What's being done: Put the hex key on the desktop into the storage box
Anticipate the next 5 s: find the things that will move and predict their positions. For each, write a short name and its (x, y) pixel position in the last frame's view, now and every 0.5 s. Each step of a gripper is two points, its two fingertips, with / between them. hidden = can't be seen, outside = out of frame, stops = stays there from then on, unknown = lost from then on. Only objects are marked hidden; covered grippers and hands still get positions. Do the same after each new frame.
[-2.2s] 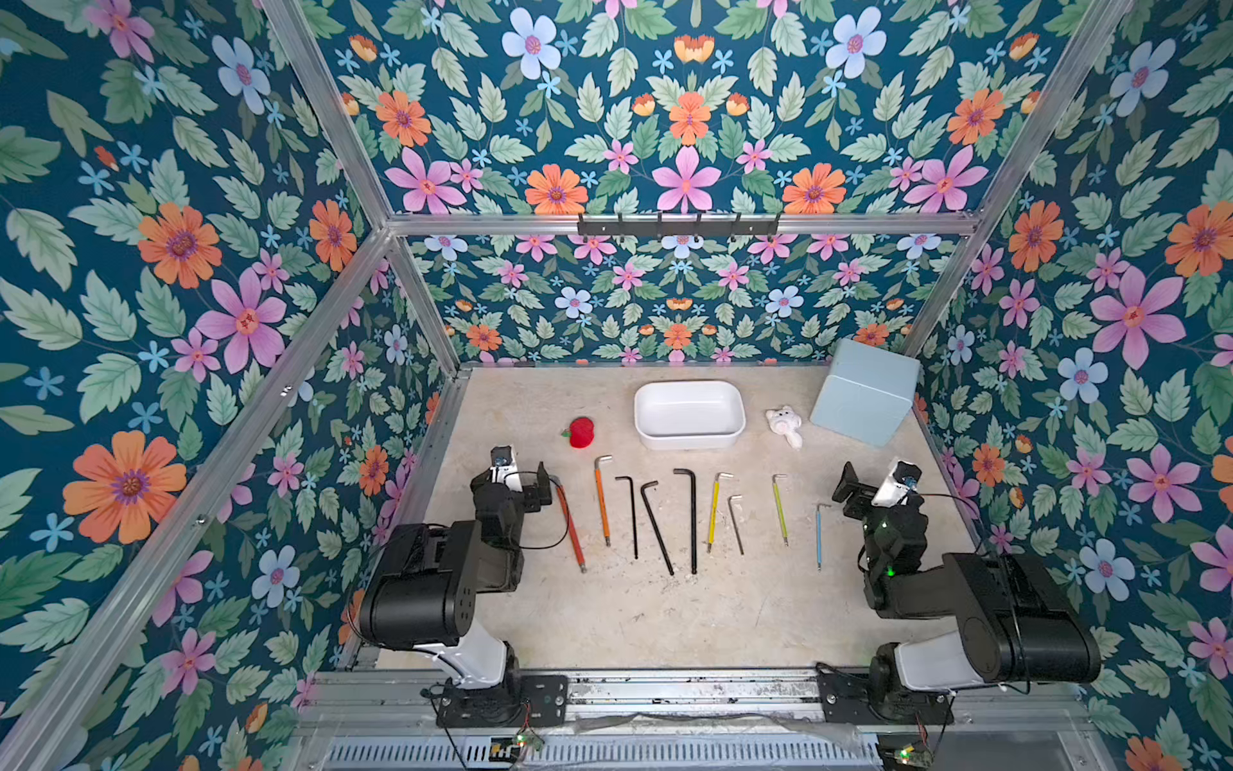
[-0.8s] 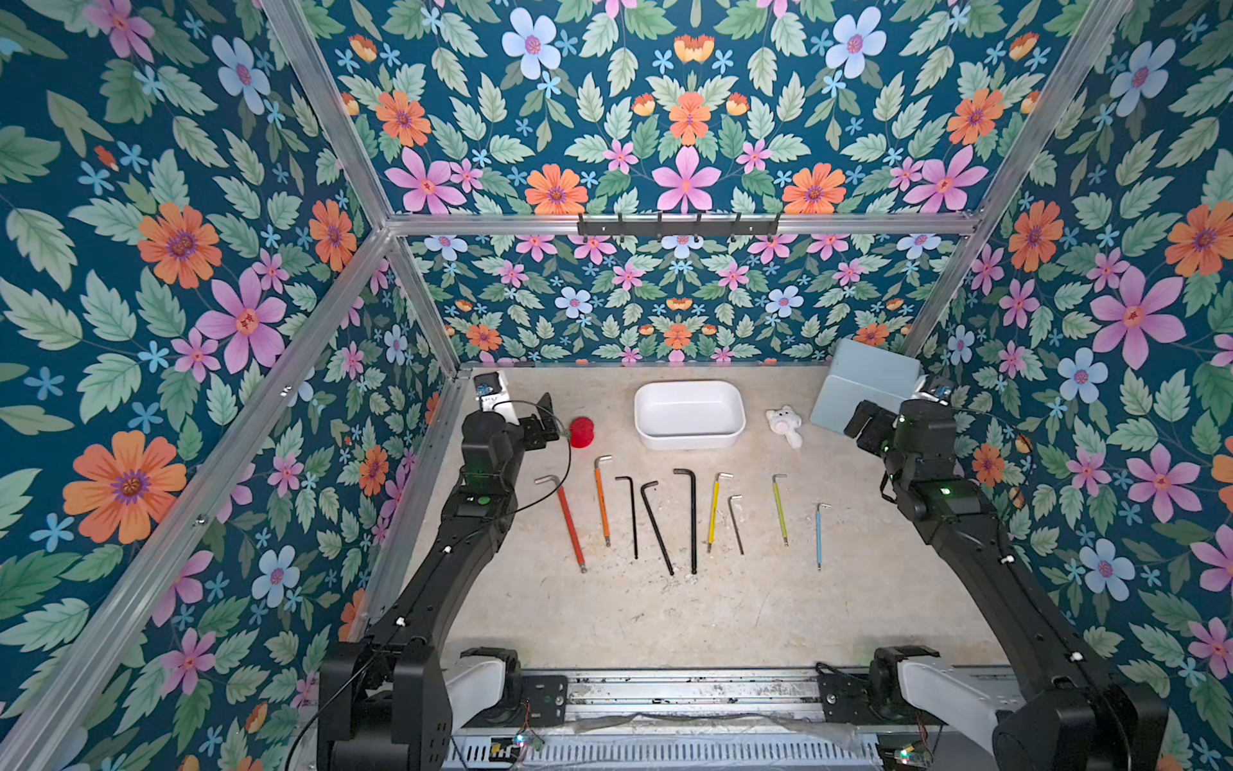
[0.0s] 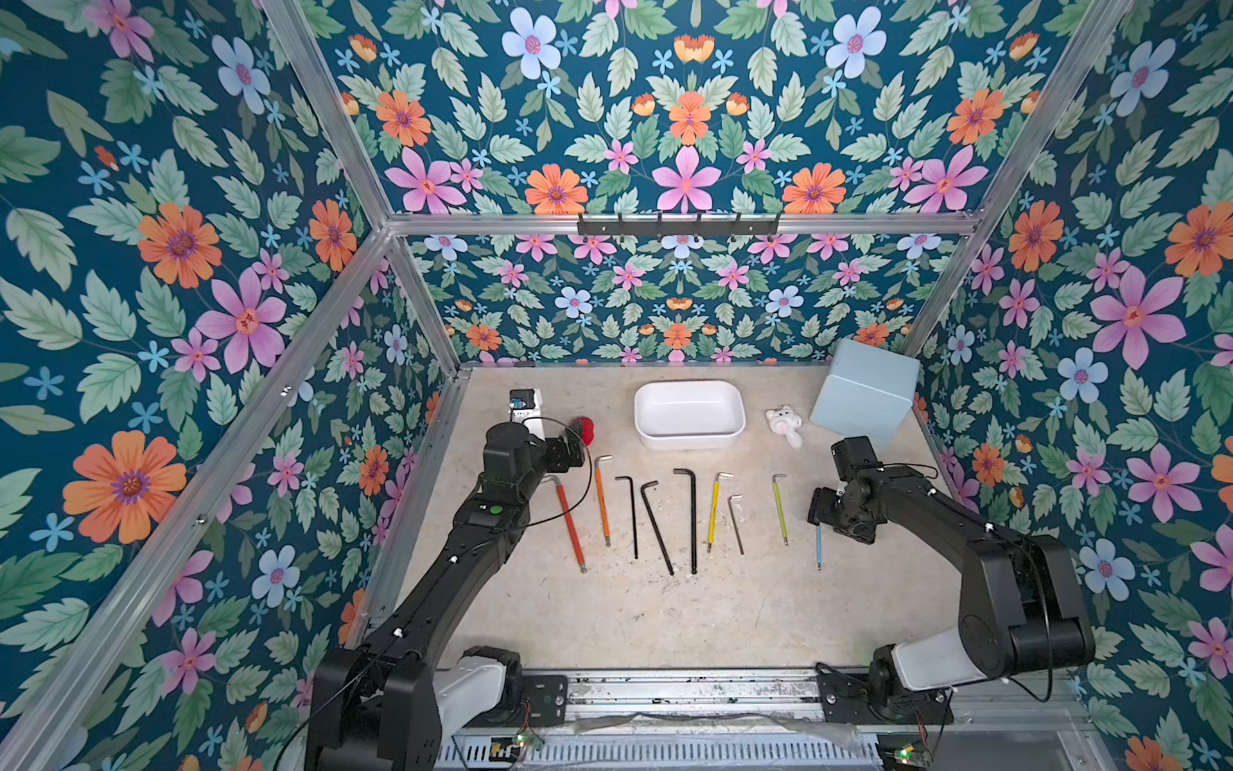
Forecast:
blue hex key: (819, 536) (819, 536) (819, 536) (817, 510) (755, 433) (710, 406) (692, 419) (685, 432) stops
right gripper: (809, 517)/(834, 524) (811, 525)/(831, 529) (814, 530)/(825, 533) (812, 507)/(820, 508) (752, 435)/(758, 432) (709, 409)/(715, 405) (692, 421)/(697, 417) (680, 428)/(692, 421) (677, 402)/(696, 388) (736, 432)/(759, 428) (778, 486)/(803, 489)

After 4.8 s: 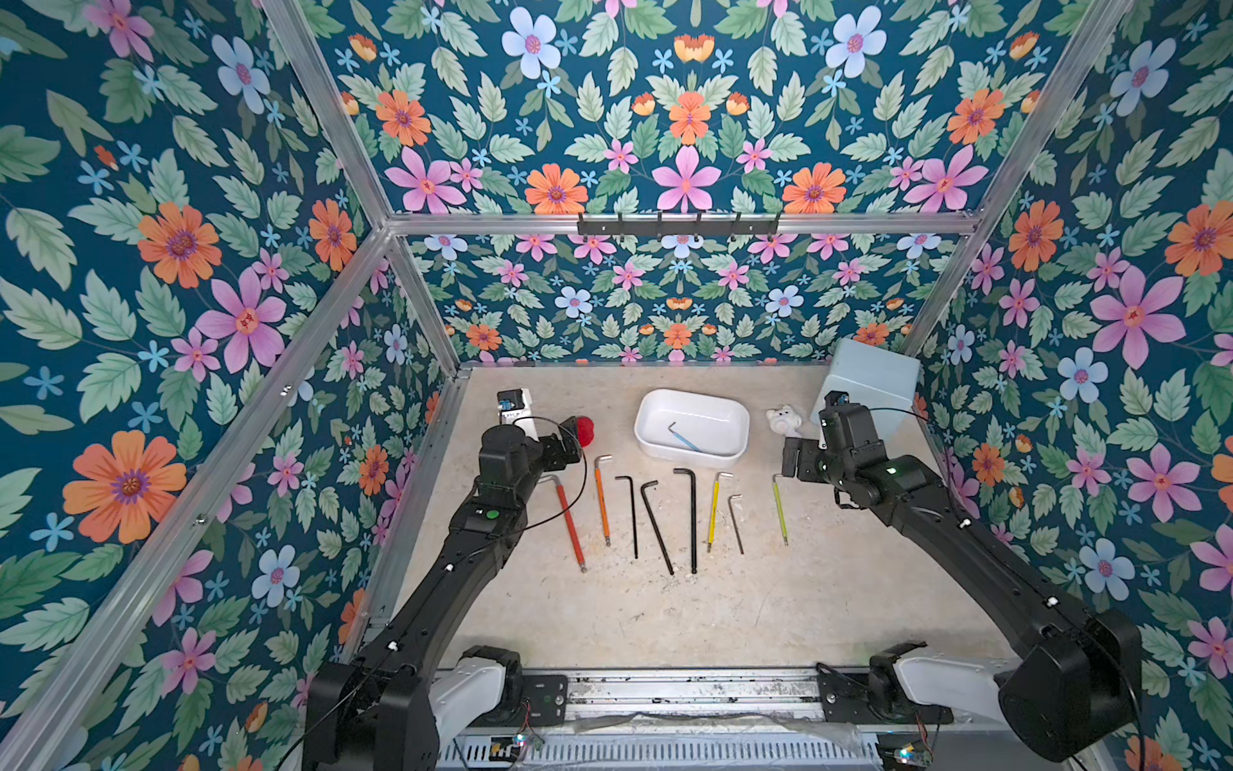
green hex key: (778, 509) (778, 509) (778, 509) (785, 499) (789, 482) (747, 430) (697, 420) (694, 426) stops
right gripper: (782, 470)/(807, 474) (773, 509)/(796, 511) (771, 507)/(788, 507) (781, 498)/(789, 498) (785, 482)/(793, 482) (744, 430)/(751, 426) (694, 420)/(699, 416) (686, 422)/(697, 415) (678, 424)/(696, 412) (695, 400)/(714, 389) (748, 459)/(770, 457)

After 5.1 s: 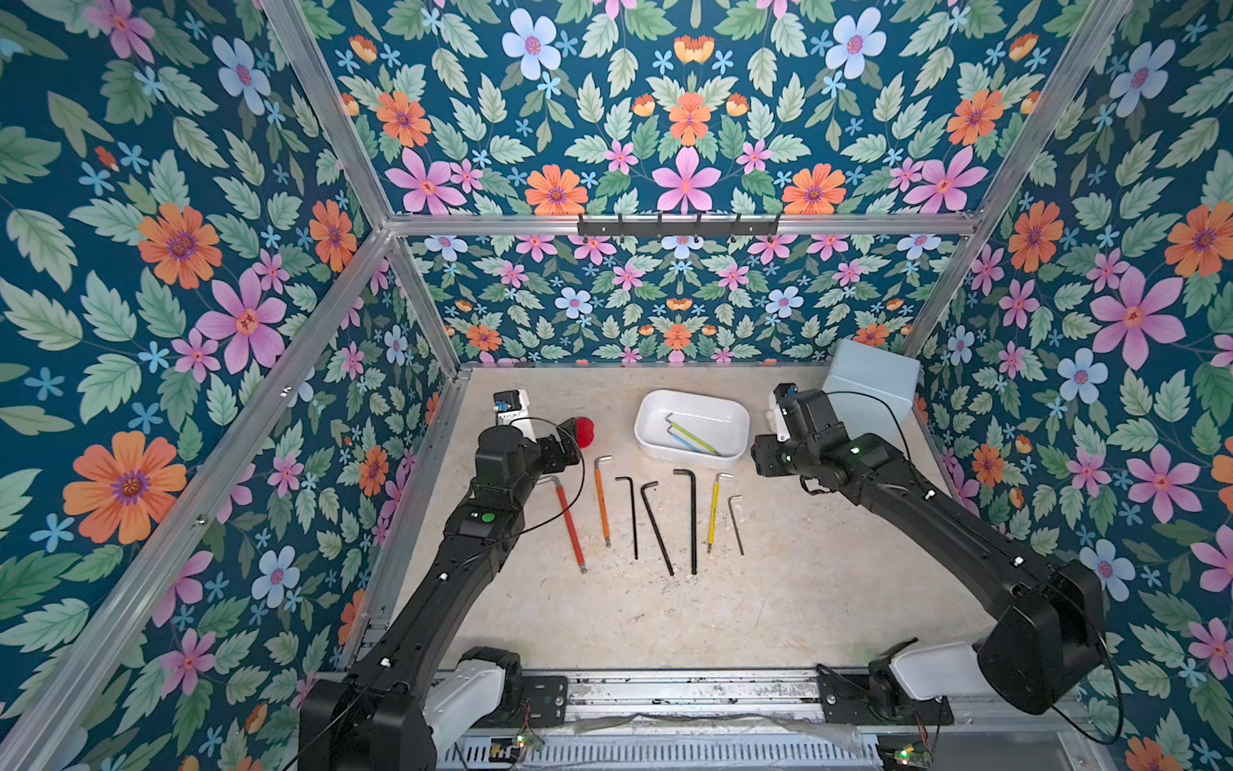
small grey hex key: (736, 524) (736, 524) (736, 524) (736, 524) (736, 523) (737, 494) (705, 432) (676, 437) stops
right gripper: (755, 468)/(778, 468) (750, 514)/(773, 514) (726, 523)/(747, 521) (727, 524)/(741, 522) (732, 523)/(740, 521) (737, 494)/(746, 490) (718, 427)/(731, 417) (695, 408)/(714, 396) (708, 425)/(729, 415) (721, 475)/(744, 472) (707, 505)/(730, 504)

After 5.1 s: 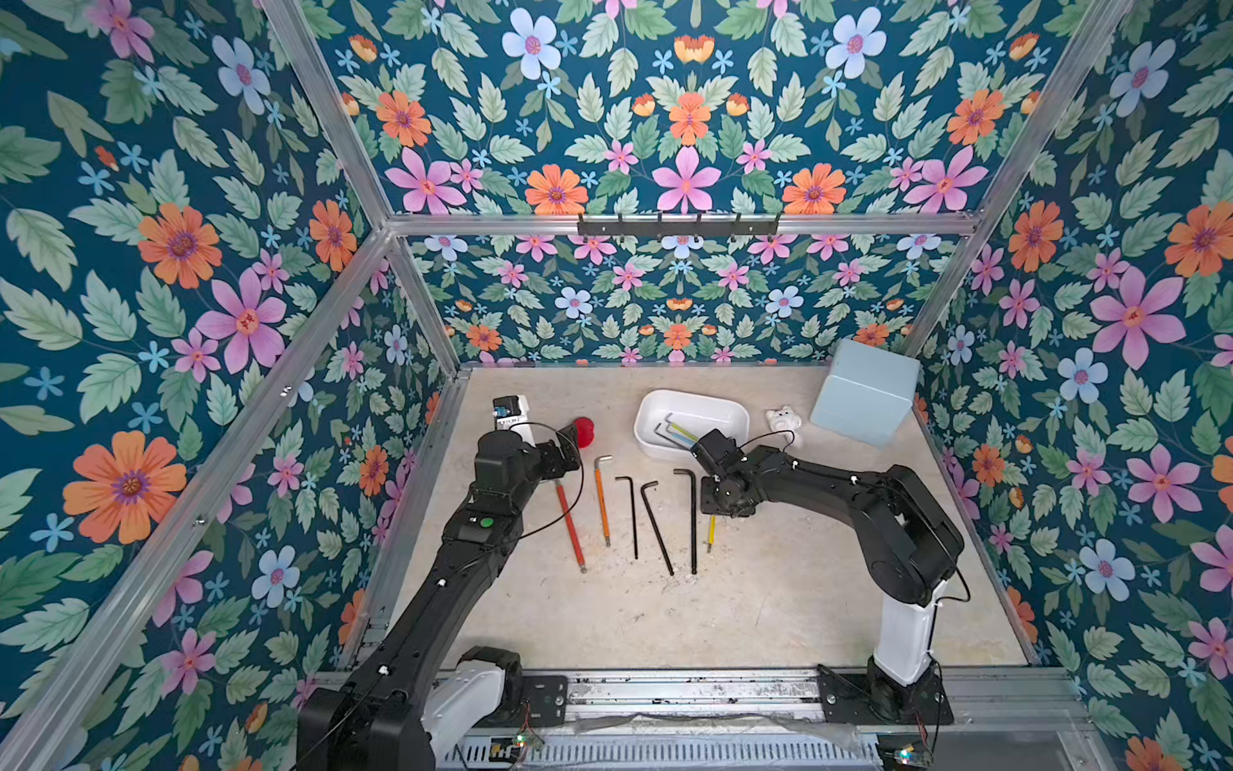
yellow hex key: (715, 511) (715, 511) (721, 513) (728, 528) (723, 481) (701, 422) (692, 424) (692, 434) stops
right gripper: (703, 513)/(726, 513) (709, 515)/(721, 515) (717, 518)/(726, 518) (722, 530)/(732, 525) (719, 483)/(727, 477) (697, 423)/(704, 418) (688, 424)/(696, 418) (683, 429)/(698, 419) (688, 444)/(708, 434) (701, 470)/(723, 463) (700, 495)/(723, 491)

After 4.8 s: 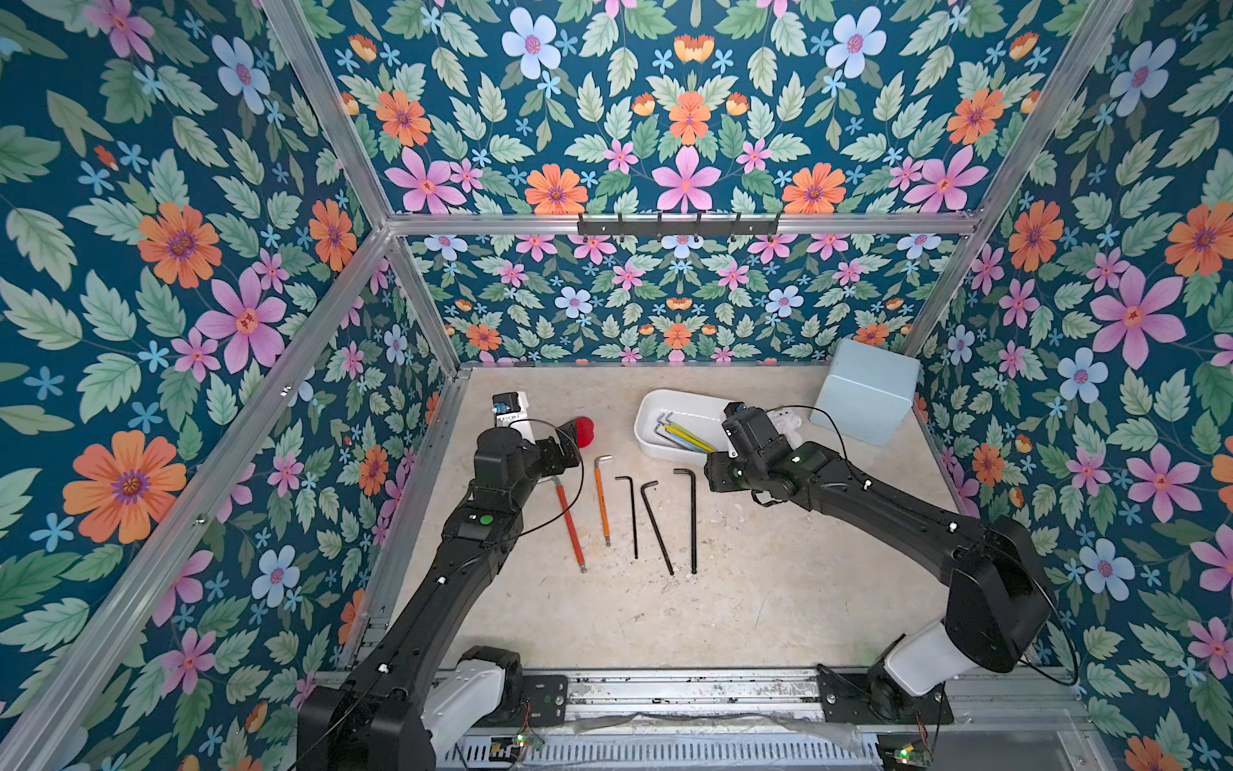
large black hex key: (692, 518) (692, 518) (692, 518) (695, 518) (697, 514) (696, 475) (703, 428) (697, 414) (695, 423) stops
right gripper: (709, 486)/(732, 480) (686, 509)/(709, 507) (682, 522)/(702, 520) (688, 522)/(701, 520) (691, 518)/(703, 513) (693, 480)/(703, 473) (701, 430)/(709, 424) (695, 416)/(703, 410) (693, 425)/(701, 418) (690, 432)/(699, 424) (683, 414)/(701, 403)

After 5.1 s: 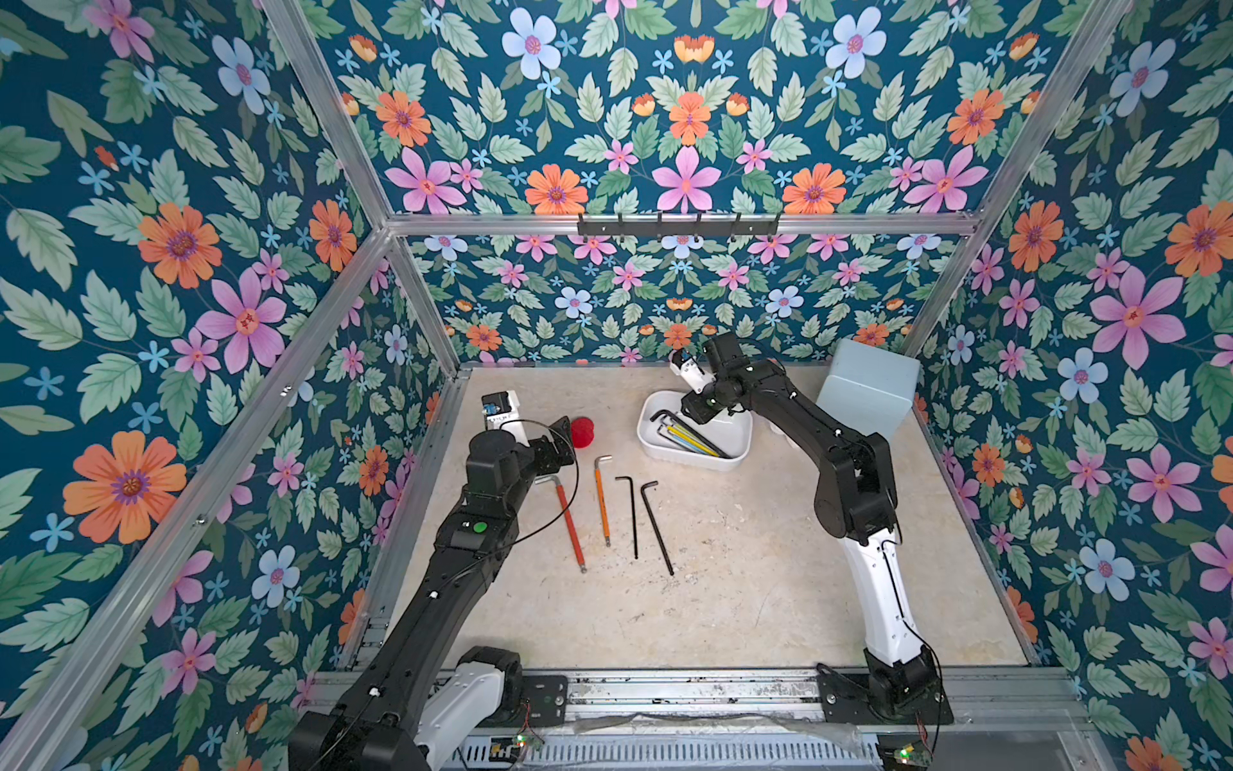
medium black hex key: (655, 526) (655, 526) (655, 526) (655, 526) (655, 526) (655, 526) (666, 508) (685, 477) (699, 432) (692, 416) (692, 430)
right gripper: (682, 411)/(701, 399) (668, 440)/(689, 430) (664, 508)/(685, 501) (647, 529)/(667, 522) (646, 532)/(662, 527) (651, 532)/(661, 528) (663, 513)/(672, 509) (683, 481)/(691, 475) (695, 434)/(703, 429) (686, 418)/(694, 412) (688, 430)/(696, 424)

